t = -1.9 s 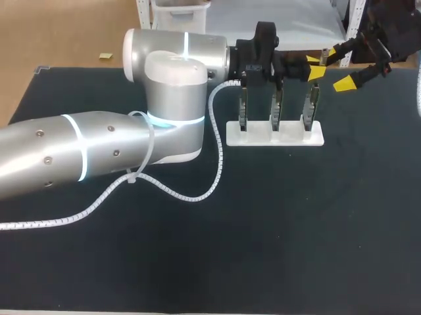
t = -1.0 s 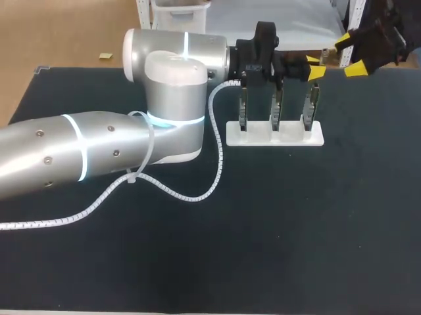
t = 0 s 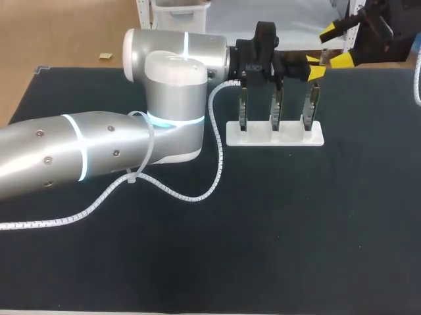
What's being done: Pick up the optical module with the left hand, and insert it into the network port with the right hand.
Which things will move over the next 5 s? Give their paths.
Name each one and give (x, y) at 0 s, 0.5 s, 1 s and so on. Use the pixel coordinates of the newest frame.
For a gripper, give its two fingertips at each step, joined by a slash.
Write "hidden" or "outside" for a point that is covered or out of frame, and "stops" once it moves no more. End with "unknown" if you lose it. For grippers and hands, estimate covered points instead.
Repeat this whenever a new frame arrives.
robot's left gripper: (321, 67)/(323, 70) (321, 67)/(323, 70) (321, 67)/(323, 70) (321, 67)/(323, 70) (321, 67)/(323, 70) (321, 67)/(323, 70) (321, 67)/(323, 70) (319, 61)/(325, 76) (320, 59)/(328, 83) (313, 64)/(319, 88) (314, 71)/(319, 96)
robot's right gripper: (331, 63)/(320, 40) (325, 63)/(314, 41) (324, 64)/(315, 41) (327, 66)/(317, 43) (326, 66)/(317, 43) (323, 60)/(318, 48) (321, 56)/(320, 53) stops

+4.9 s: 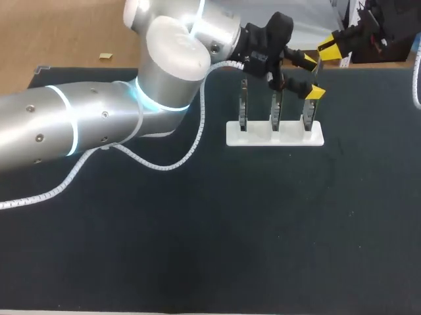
small silver optical module: (320, 62) (320, 62) (320, 63) (320, 63) (321, 63) (321, 63) (321, 65) (320, 66) (319, 70) (318, 72) (318, 74)
robot's left gripper: (315, 69)/(321, 94) (309, 78)/(315, 102) stops
robot's right gripper: (320, 55)/(319, 51) (320, 55)/(319, 51) (321, 55)/(319, 51) (320, 54)/(319, 51) (321, 54)/(319, 50) (321, 54)/(320, 50) (321, 56)/(320, 52) (320, 58)/(319, 55) (320, 63)/(318, 59) (318, 65)/(317, 61) (318, 67)/(317, 63)

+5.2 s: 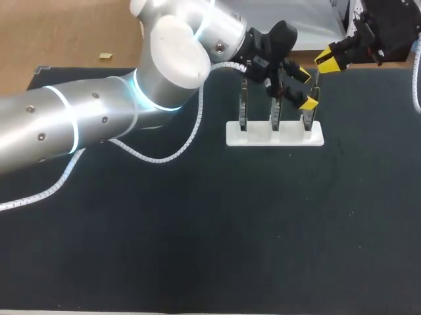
small silver optical module: (318, 75) (317, 76) (316, 76) (316, 75) (316, 77) (316, 79) (316, 80) (315, 82) (315, 84) stops
robot's right gripper: (318, 68)/(317, 64) (317, 69)/(315, 65) (317, 69)/(316, 65) (317, 69)/(316, 65) (318, 68)/(317, 64) (317, 70)/(316, 66) (317, 72)/(316, 68) (317, 75)/(316, 71) (316, 76)/(315, 72) (317, 80)/(314, 64) (327, 80)/(320, 57)

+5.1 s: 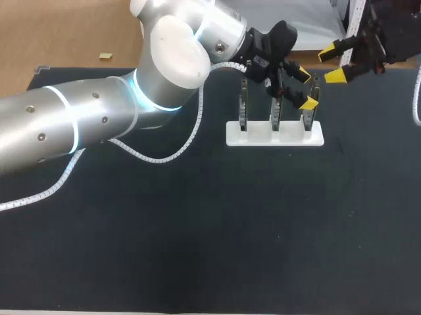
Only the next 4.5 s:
robot's left gripper: (307, 80)/(313, 105) (307, 80)/(313, 105) (307, 80)/(313, 105) (307, 80)/(313, 105) (307, 80)/(313, 105) (307, 80)/(313, 105) (307, 80)/(313, 105) (308, 79)/(314, 103) (308, 67)/(314, 93) (310, 57)/(316, 85)
robot's right gripper: (325, 78)/(320, 58) (320, 70)/(319, 68) (317, 72)/(317, 72) (315, 74)/(315, 73) (315, 77)/(315, 77) (316, 79)/(316, 79) (314, 78)/(314, 78) (315, 74)/(315, 74) (318, 67)/(318, 67) (319, 61)/(319, 61)

